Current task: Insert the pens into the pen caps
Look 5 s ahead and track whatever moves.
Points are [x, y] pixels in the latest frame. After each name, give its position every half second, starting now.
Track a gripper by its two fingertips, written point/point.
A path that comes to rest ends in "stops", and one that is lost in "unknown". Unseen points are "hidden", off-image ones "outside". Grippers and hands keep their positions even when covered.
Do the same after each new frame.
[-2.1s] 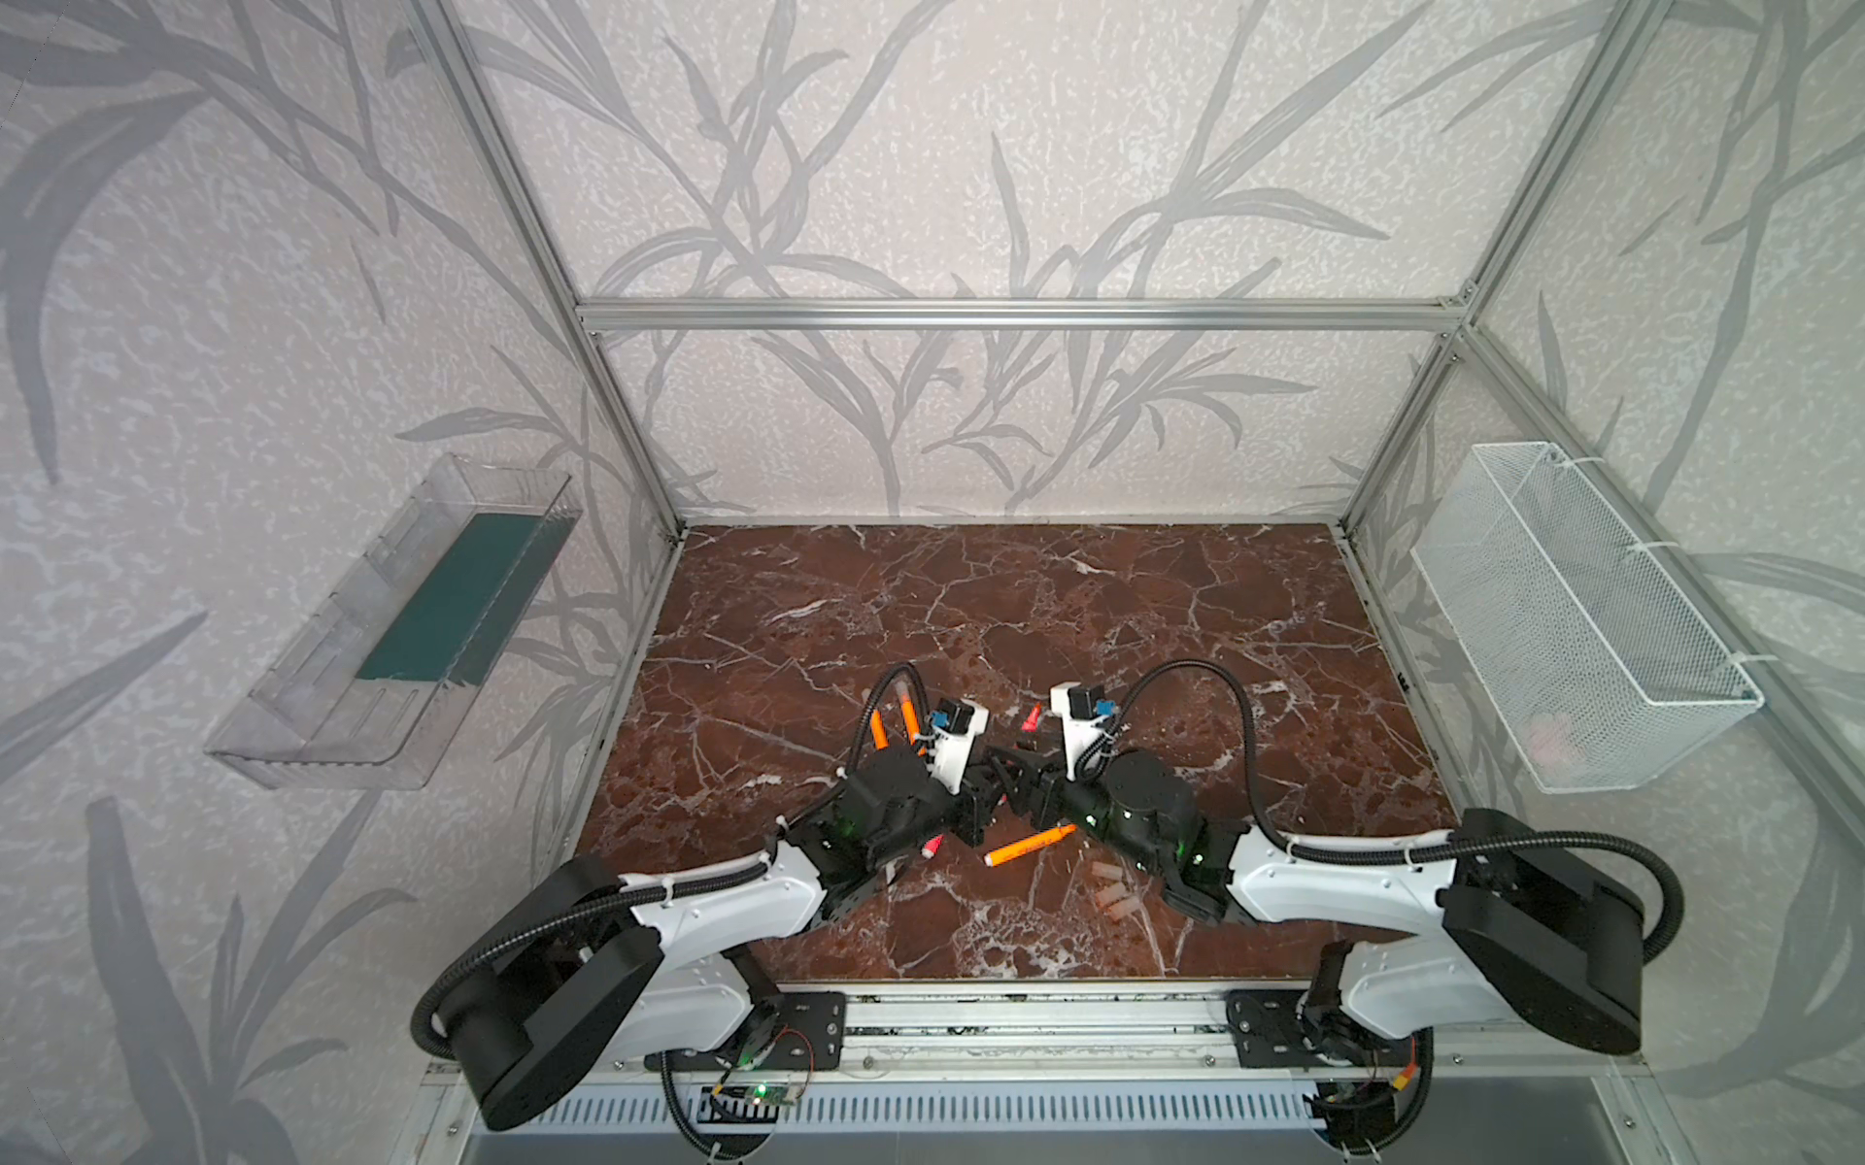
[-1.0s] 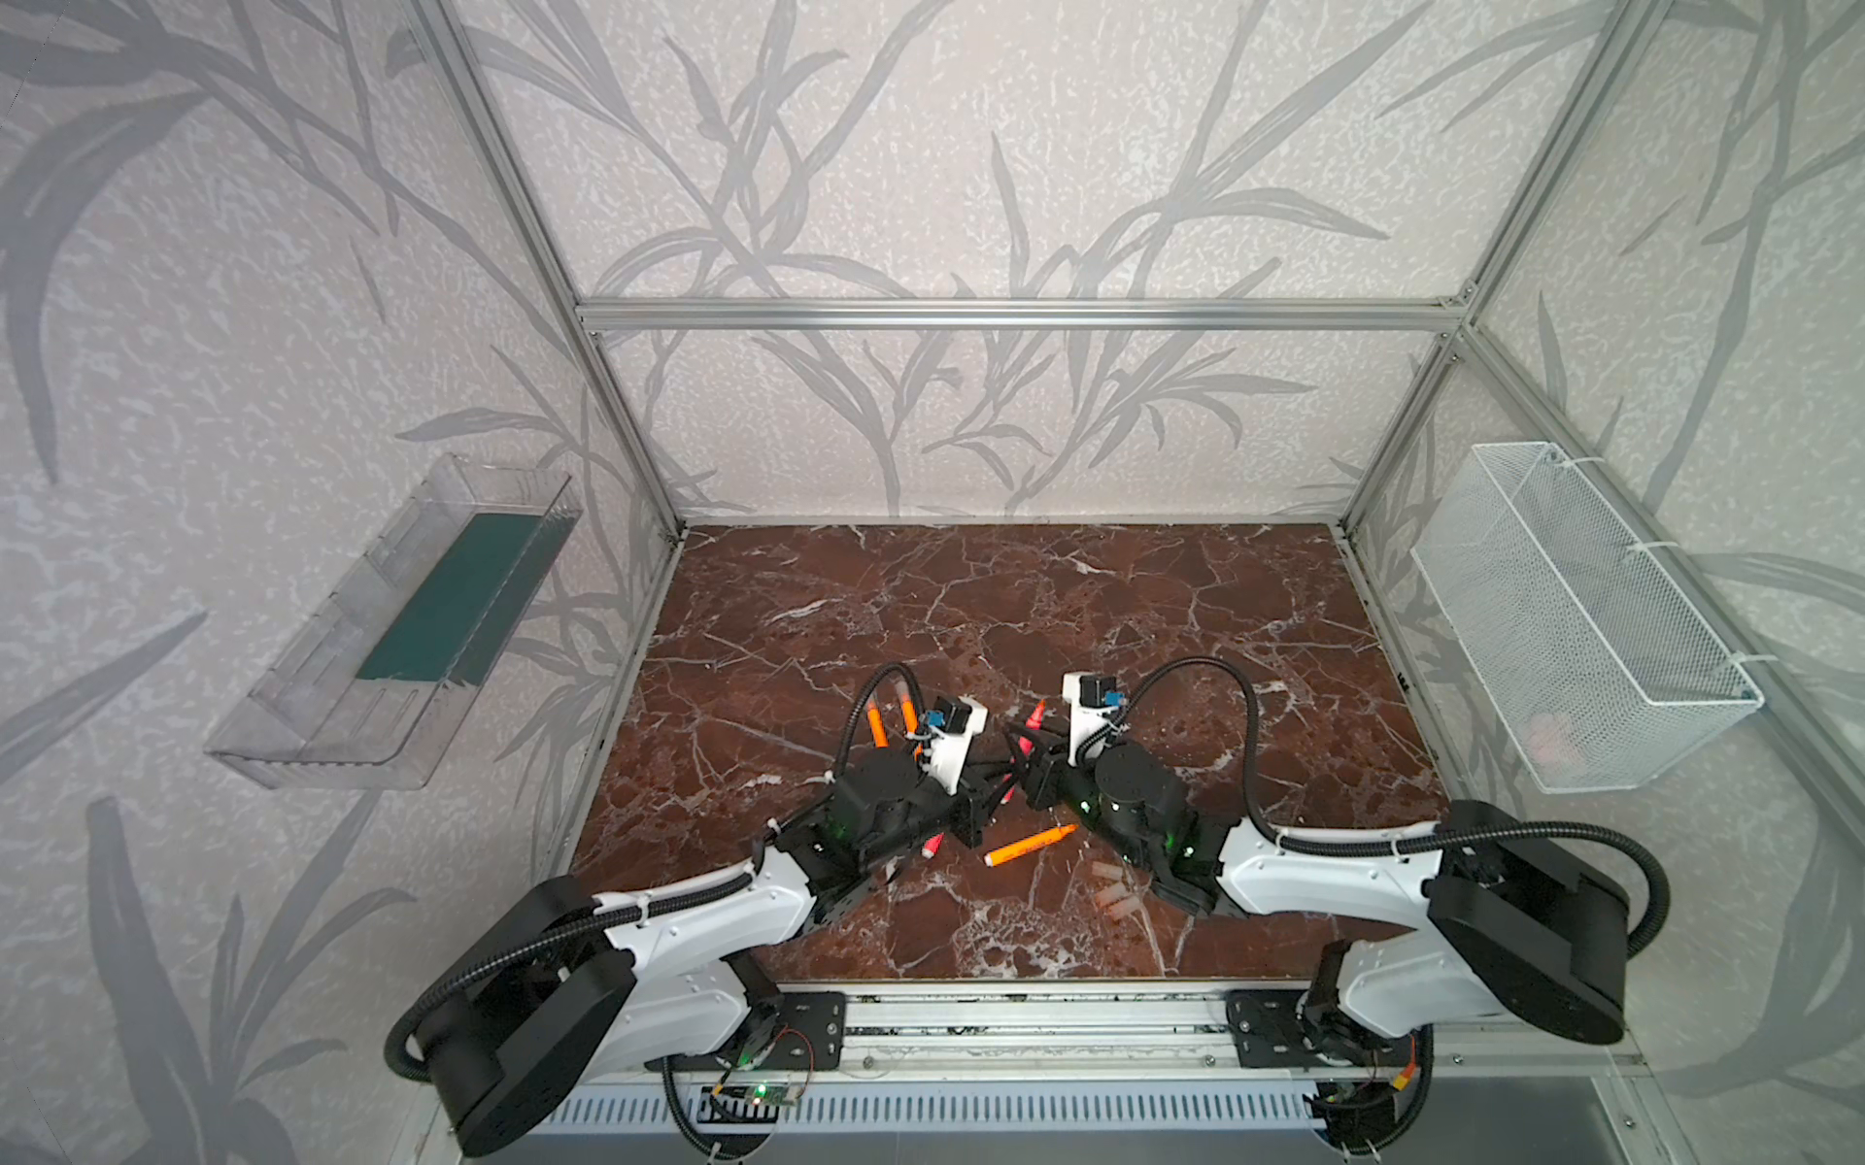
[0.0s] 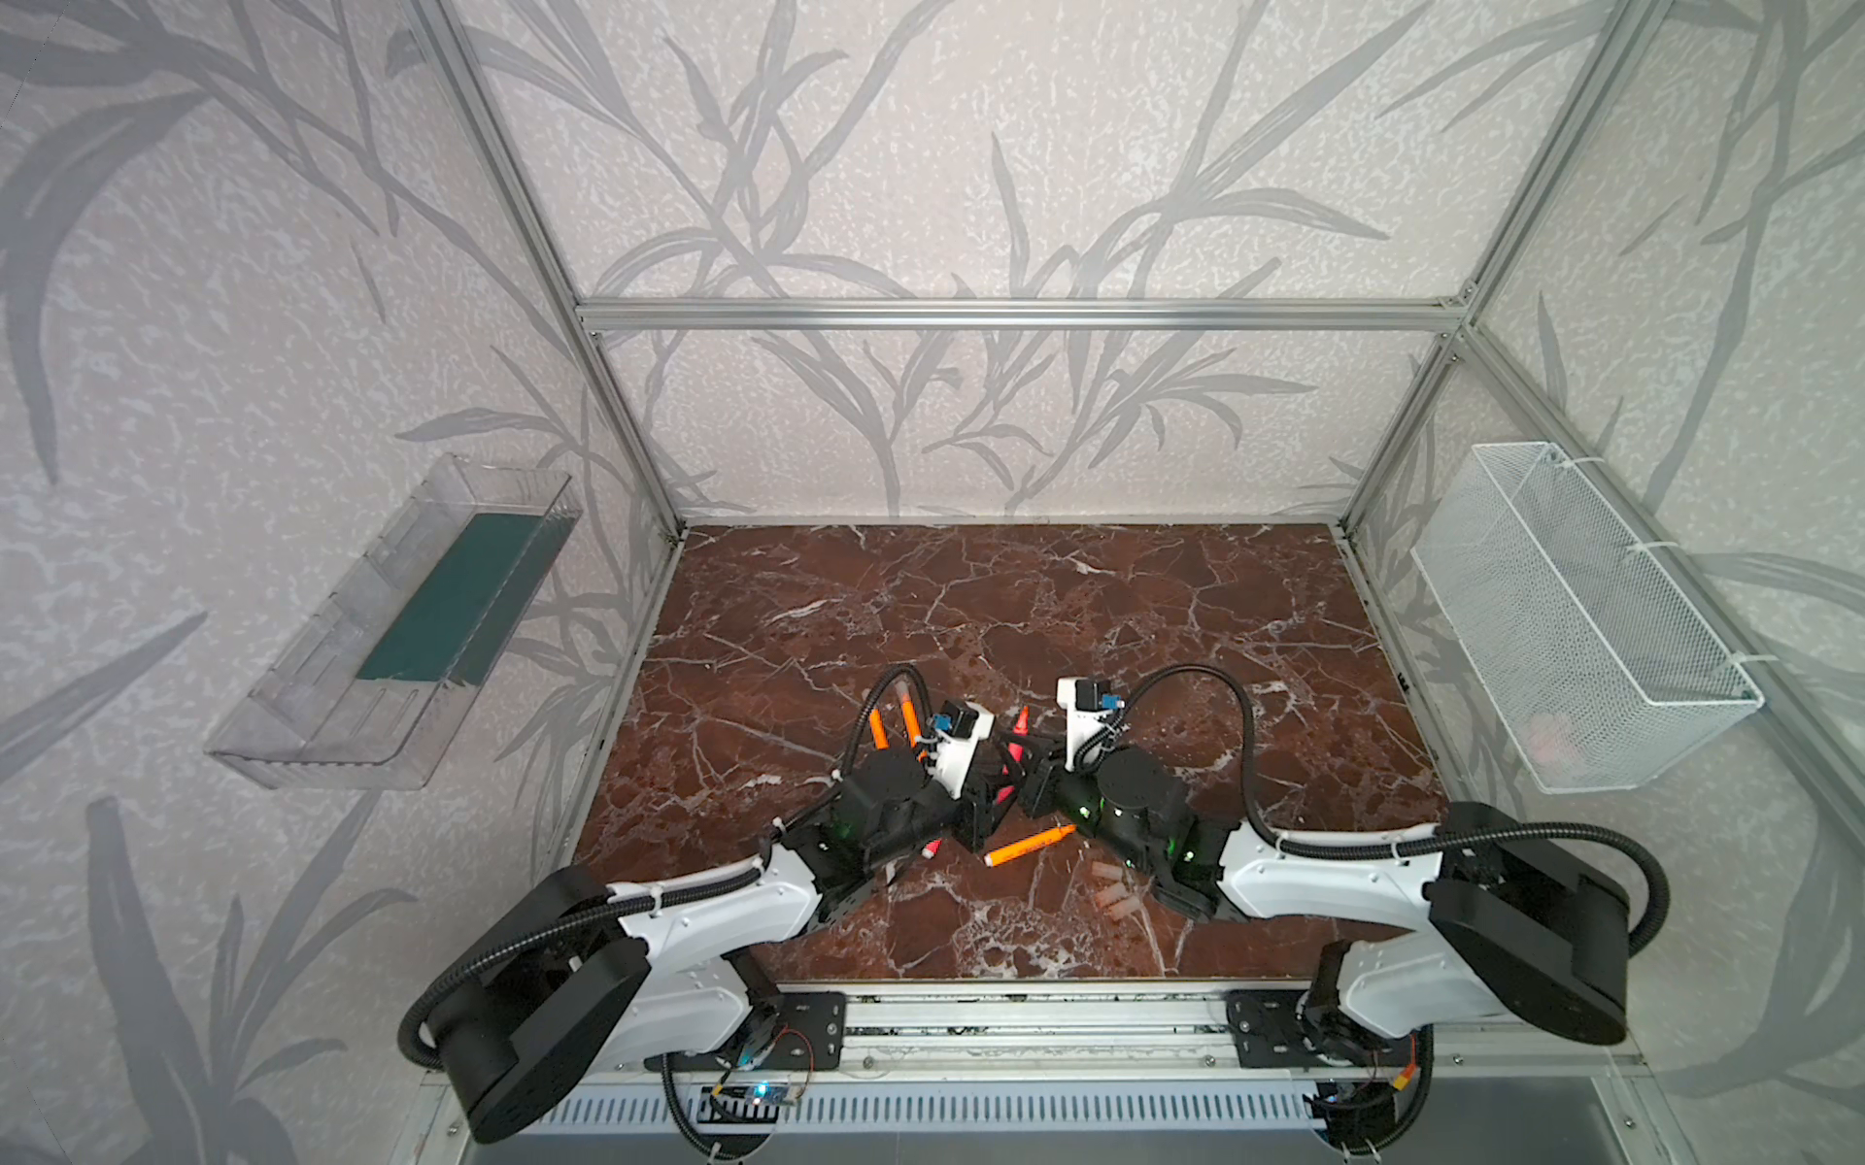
pink highlighter pen: [1011, 757] [1000, 758] [982, 760] [973, 769] stops
robot's left gripper: [1022, 768]/[1037, 782] [1023, 772]/[1029, 777] [1001, 769]/[1007, 774] [989, 787]/[996, 792] stops
robot's right gripper: [994, 736]/[1001, 735] [987, 740]/[995, 738] [1044, 747]/[1082, 743] [1121, 762]/[1161, 771] [1120, 774]/[1159, 786] [1098, 763]/[1134, 774] [1056, 733]/[1093, 739] [1034, 724]/[1069, 725] [1033, 718]/[1068, 717] [1060, 731]/[1100, 731] [1054, 763]/[1094, 767]

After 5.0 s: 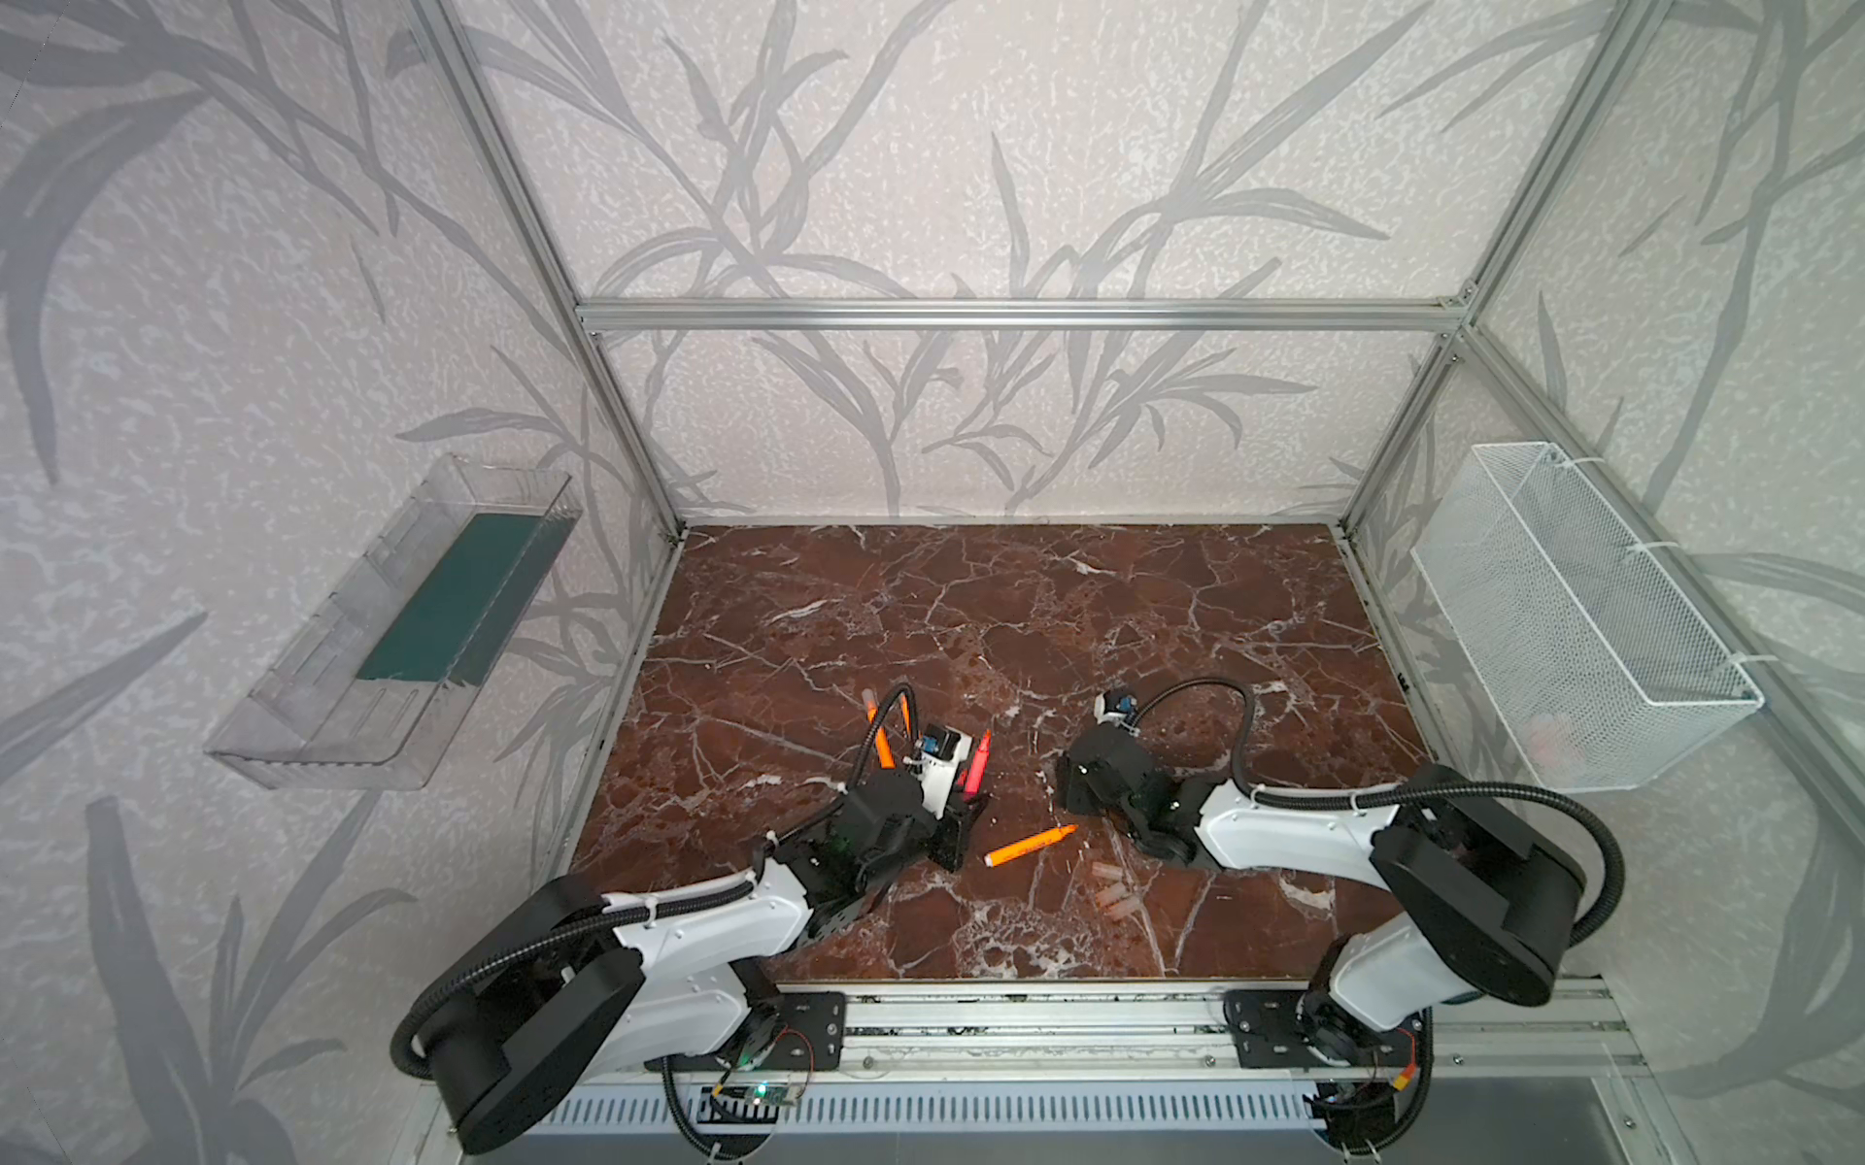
pink highlighter pen: [973, 775] [973, 772] [973, 771] [948, 762] [894, 746] [890, 749] [893, 750] [896, 751] [902, 753] [927, 757] [972, 767]
translucent pen cap: [1005, 719] [1005, 719] [1005, 719] [1005, 719] hidden hidden hidden hidden hidden [1017, 714] [1041, 703]
robot's left gripper: [988, 793]/[995, 797] [988, 791]/[994, 795] [987, 789]/[994, 794] [958, 770]/[966, 773] [909, 759]/[918, 760] [905, 758]/[913, 759] [910, 764]/[918, 765] [912, 765]/[920, 766] [915, 767]/[923, 768] [944, 774]/[951, 776] [987, 791]/[993, 794]
robot's right gripper: [1056, 763]/[1096, 767] [1026, 736]/[1066, 739] [1024, 735]/[1063, 735] [990, 725]/[1028, 722] [1002, 730]/[1018, 729] [1007, 730]/[1019, 729] [1010, 730]/[1018, 729] [1006, 727]/[1021, 726] [1006, 722]/[1014, 722] [1032, 719]/[1040, 719] [1054, 694]/[1060, 693]

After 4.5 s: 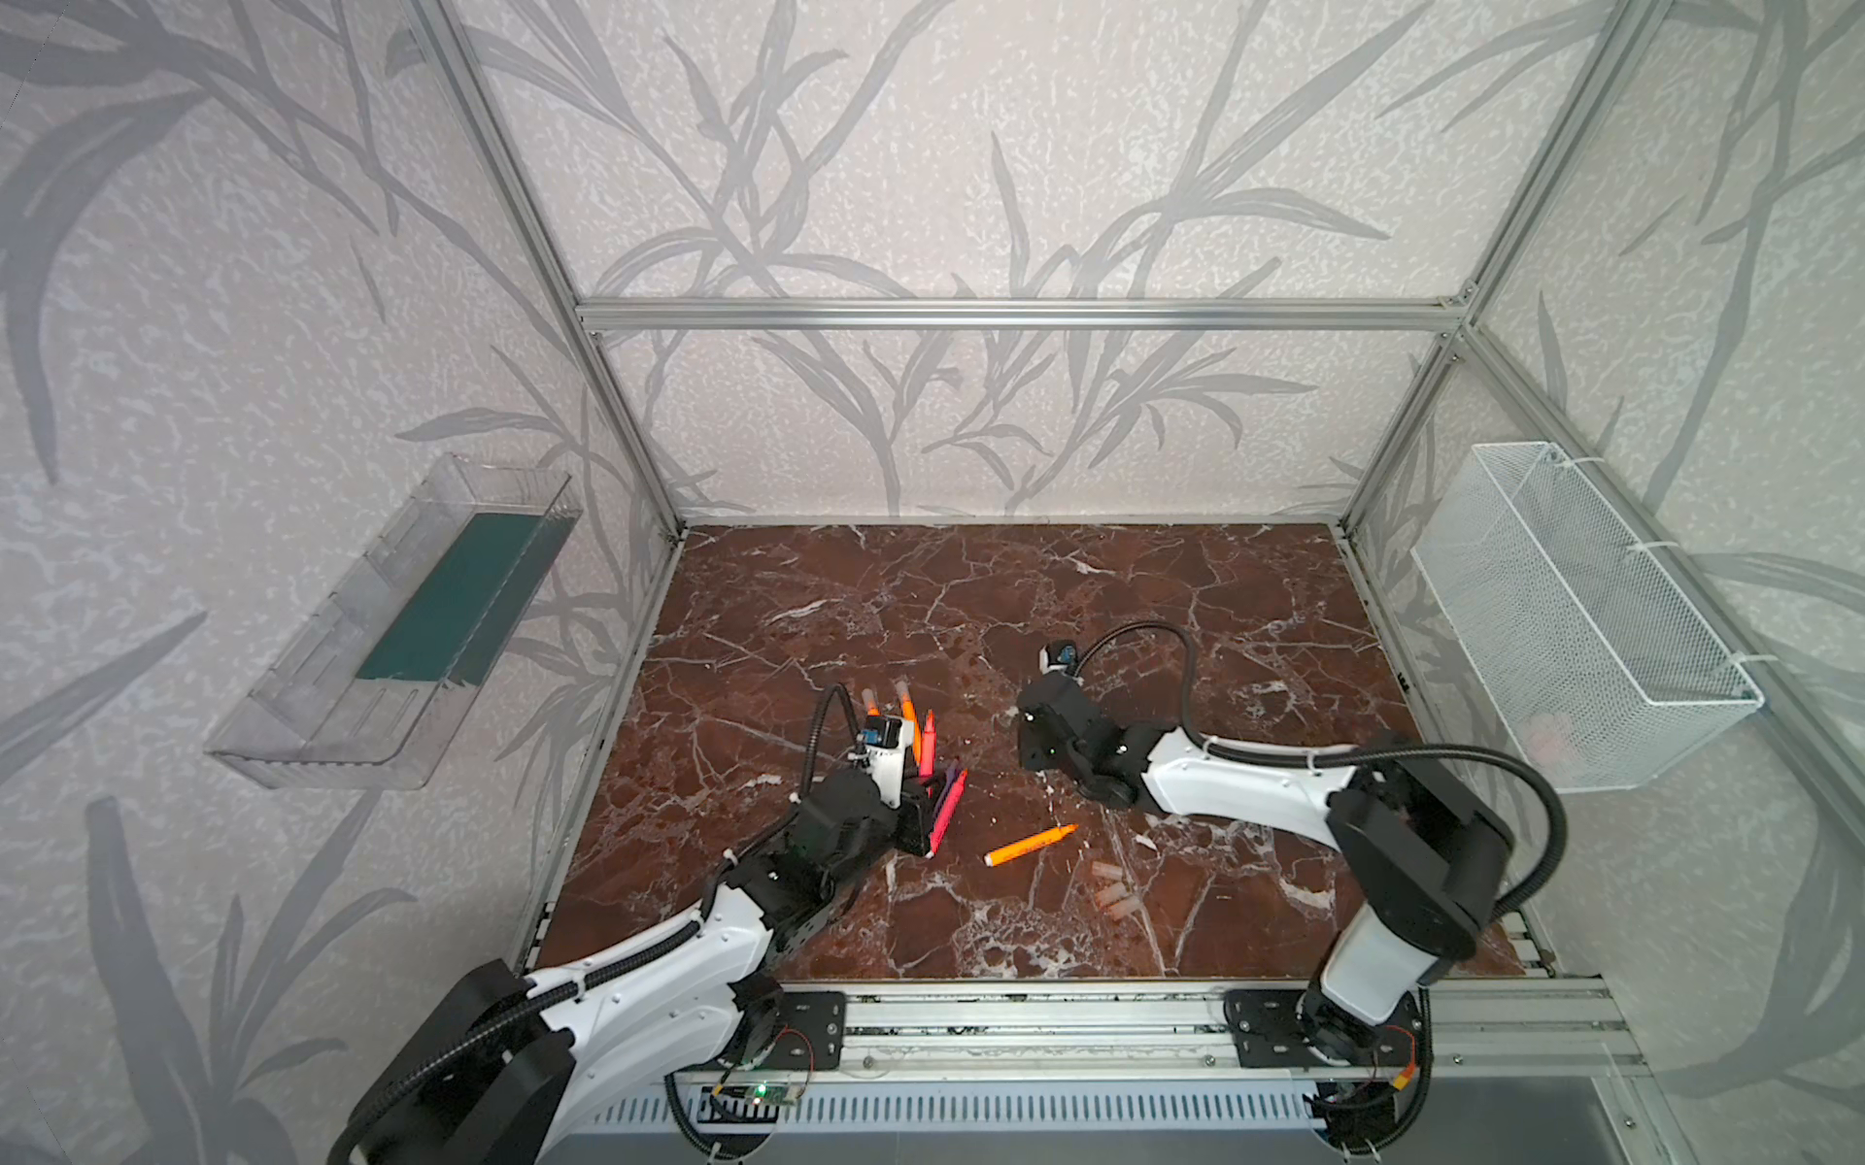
pink highlighter pen: [927, 757] [972, 767] [1007, 774] [1013, 773] [1017, 772] [1017, 772] [1017, 772] [1017, 772] [1019, 772] [1018, 765] [1010, 754]
translucent pen cap: [1017, 714] [1041, 703] [1055, 696] [1043, 698] [1033, 699] [1026, 699] [1024, 705] [1023, 714] [1026, 721] [1026, 716] [1018, 706]
robot's left gripper: [945, 774]/[952, 776] [987, 791]/[993, 794] [1034, 801]/[1040, 805] [1041, 800]/[1047, 805] [1039, 794]/[1044, 799] [1039, 795]/[1044, 800] [1038, 795]/[1044, 800] [1036, 790]/[1042, 795] [1043, 794]/[1048, 799] [1042, 792]/[1047, 796] [1032, 764]/[1037, 769]
robot's right gripper: [1032, 719]/[1040, 719] [1054, 694]/[1060, 693] [1052, 680]/[1057, 679] [1042, 678]/[1047, 677] [1028, 687]/[1032, 686] [1023, 691]/[1026, 690] [1015, 698]/[1019, 697] [1018, 706]/[1022, 705] [1028, 716]/[1032, 714] [1024, 723]/[1029, 721] [1013, 760]/[1040, 743]

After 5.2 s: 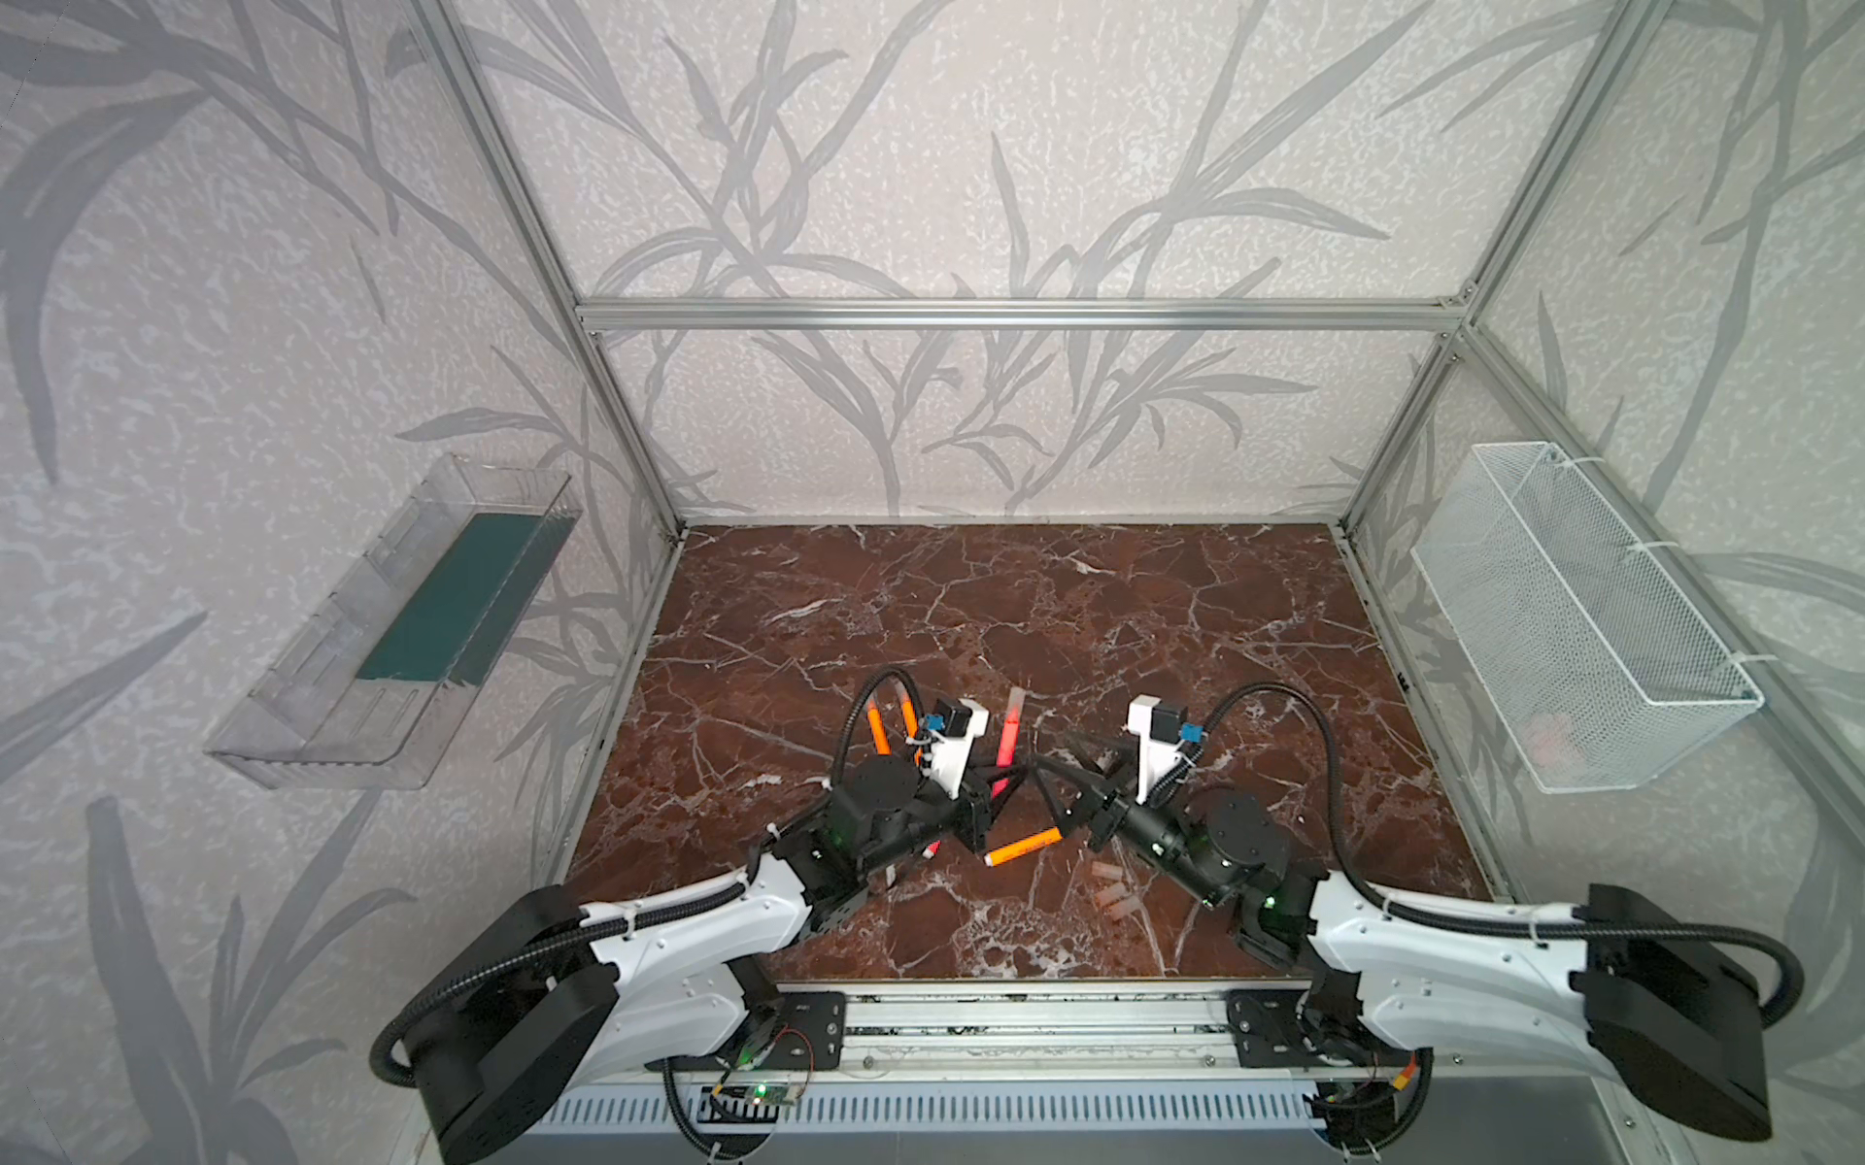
pink highlighter pen: [1005, 751] [1018, 764] [1023, 772] [1019, 770] [1012, 762] [1003, 764] [998, 768] [990, 779] [959, 720] [948, 677] [941, 691]
translucent pen cap: [1014, 705] [1031, 719] [1037, 730] [1034, 730] [1027, 724] [1020, 728] [1017, 733] [1010, 746] [969, 684] [951, 643] [945, 659]
robot's left gripper: [1028, 765]/[1033, 770] [1038, 781]/[1043, 787] [1043, 791]/[1049, 798] [1043, 775]/[1048, 781] [1033, 768]/[1038, 775] [1016, 764]/[1022, 770] [1014, 774]/[1017, 780] [1003, 774]/[1007, 780] [1008, 762]/[1012, 769] [960, 689]/[966, 691] [959, 694]/[966, 694]
robot's right gripper: [1031, 759]/[1062, 734] [1038, 718]/[1063, 706] [1023, 711]/[1037, 706] [1029, 706]/[1034, 704] [1020, 702]/[1025, 700] [1011, 705]/[1017, 704] [1007, 713]/[1011, 711] [1004, 726]/[1008, 724] [1000, 720]/[1007, 718] [1029, 768]/[1075, 741] [1159, 721]/[1218, 722]

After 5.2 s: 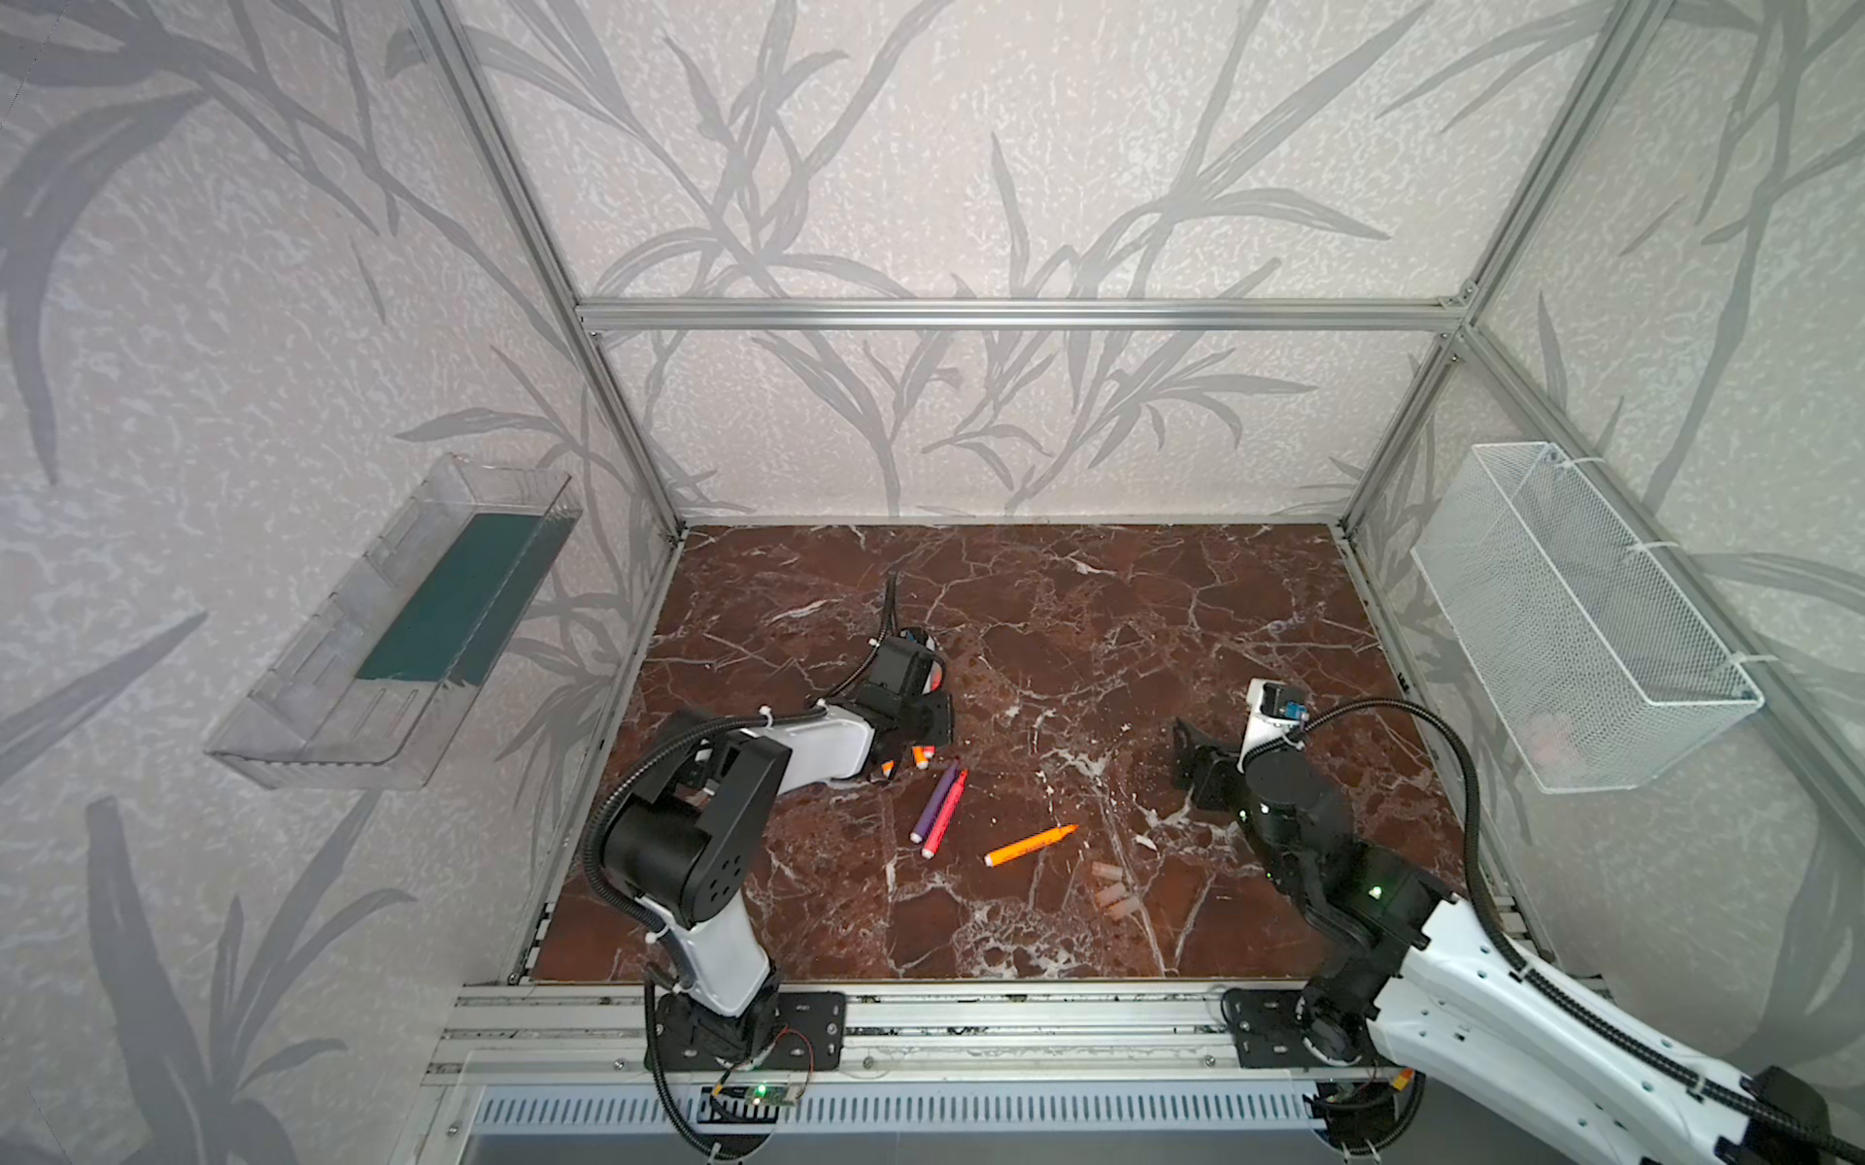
orange highlighter pen: [1029, 845] [1029, 845] [1029, 845] [1029, 845] [1029, 845] [1033, 845] [1038, 835] [1040, 794] [1040, 776] stops
robot's left gripper: [945, 708]/[952, 708] [944, 704]/[953, 704] [931, 691]/[964, 692] [1004, 759]/[1034, 780] [1026, 819]/[1053, 850] [1033, 839]/[1051, 864] [1043, 845]/[1048, 851] [1044, 785]/[1050, 791] [1046, 772]/[1052, 778] [1045, 781]/[1051, 787] [1048, 787]/[1054, 793]
robot's right gripper: [1177, 721]/[1238, 727] [1192, 724]/[1253, 734] [1193, 728]/[1253, 739] [1224, 727]/[1287, 743] [1224, 728]/[1287, 744] [1223, 728]/[1285, 743] [1219, 732]/[1279, 746] [1131, 760]/[1178, 754] [1065, 785]/[1102, 767] [1034, 771]/[1067, 759] [1029, 752]/[1044, 749]

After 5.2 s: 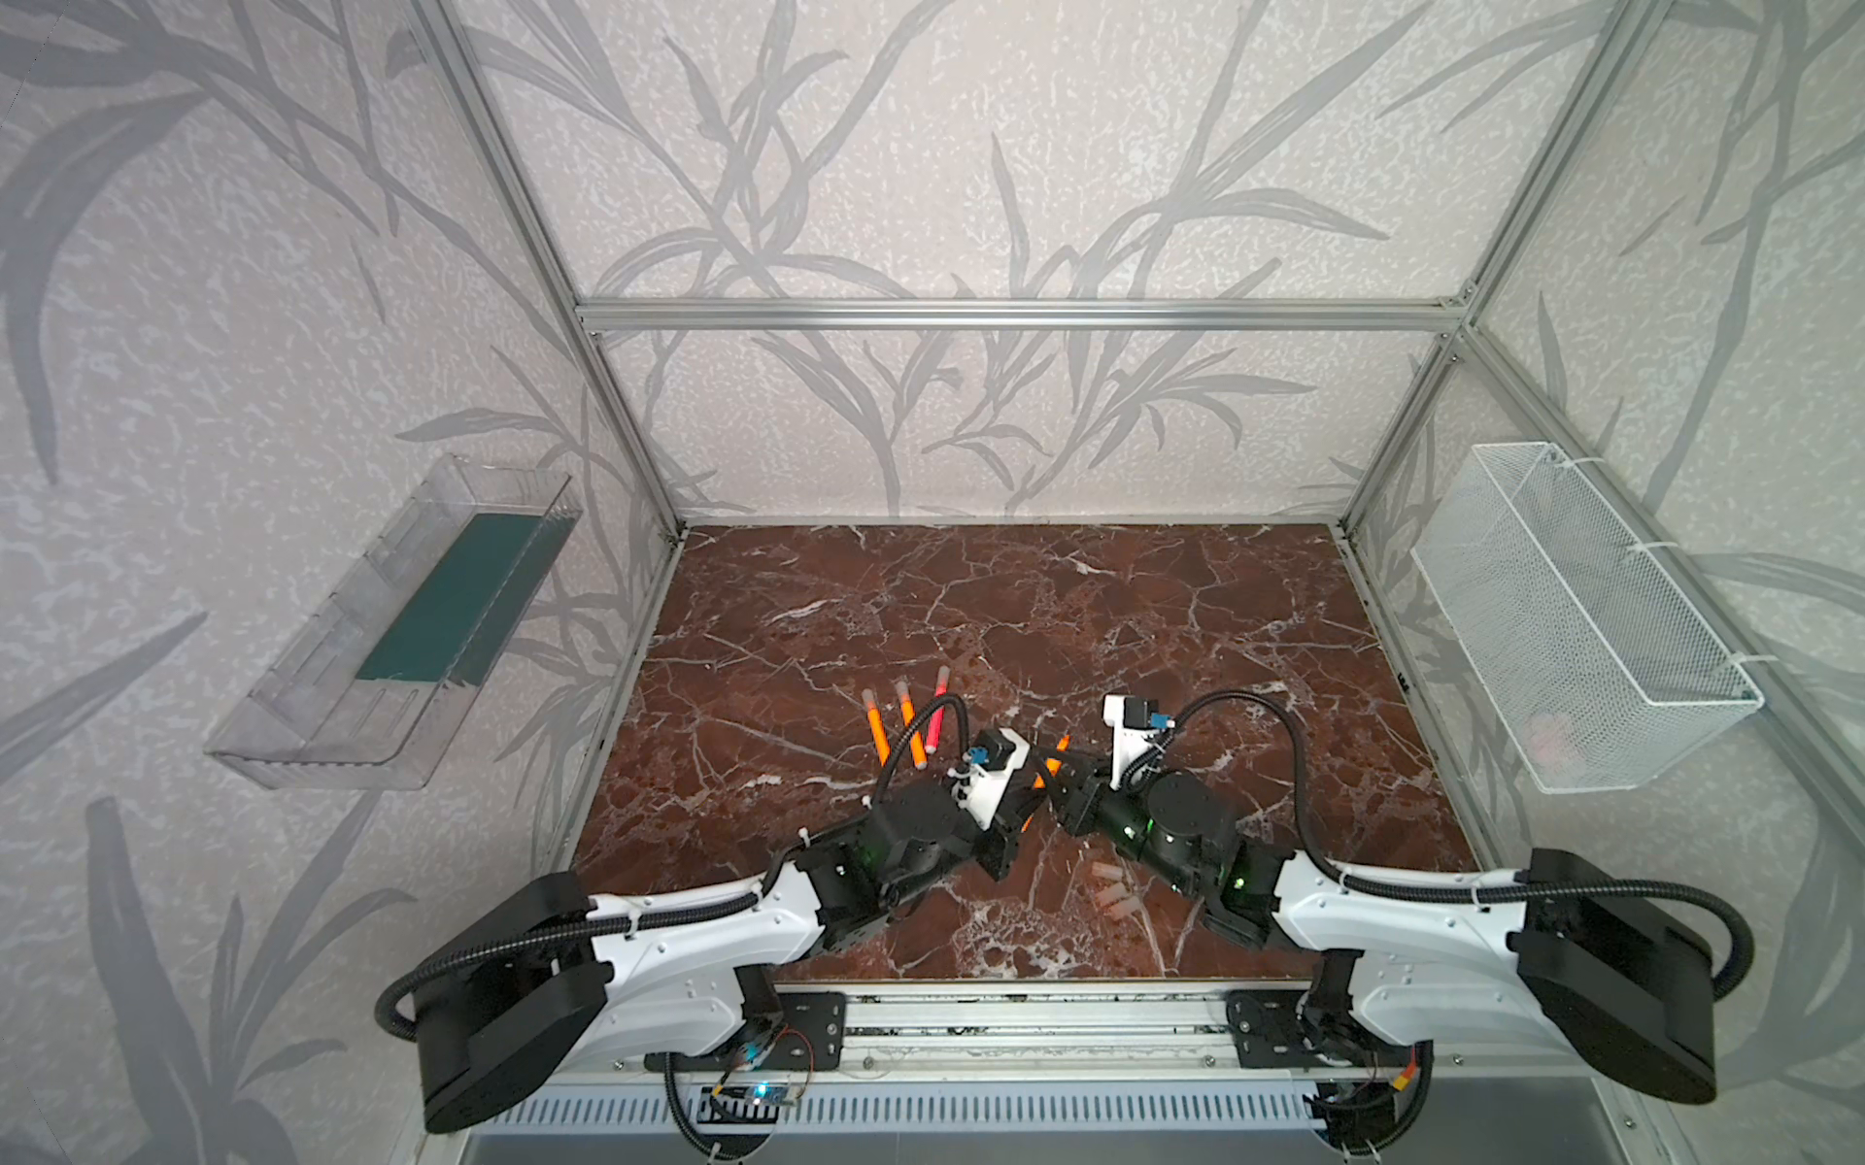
orange highlighter pen: [1043, 775] [1037, 778] [1032, 778] [968, 778] [949, 780] [942, 783] stops
robot's left gripper: [1049, 787]/[1054, 792] [1044, 785]/[1063, 804] [1047, 788]/[1053, 794] [981, 771]/[988, 775] [963, 787]/[971, 791] [956, 787]/[964, 791] stops
robot's right gripper: [1034, 749]/[1040, 749] [1024, 757]/[1030, 756] [1016, 759]/[1022, 758] [1035, 761]/[1072, 755] [1091, 831]/[1127, 824] [1110, 894]/[1147, 883] [1113, 916]/[1157, 901] [1127, 914]/[1169, 900] [1157, 905]/[1184, 898] [1135, 895]/[1175, 887] [1147, 889]/[1174, 885]

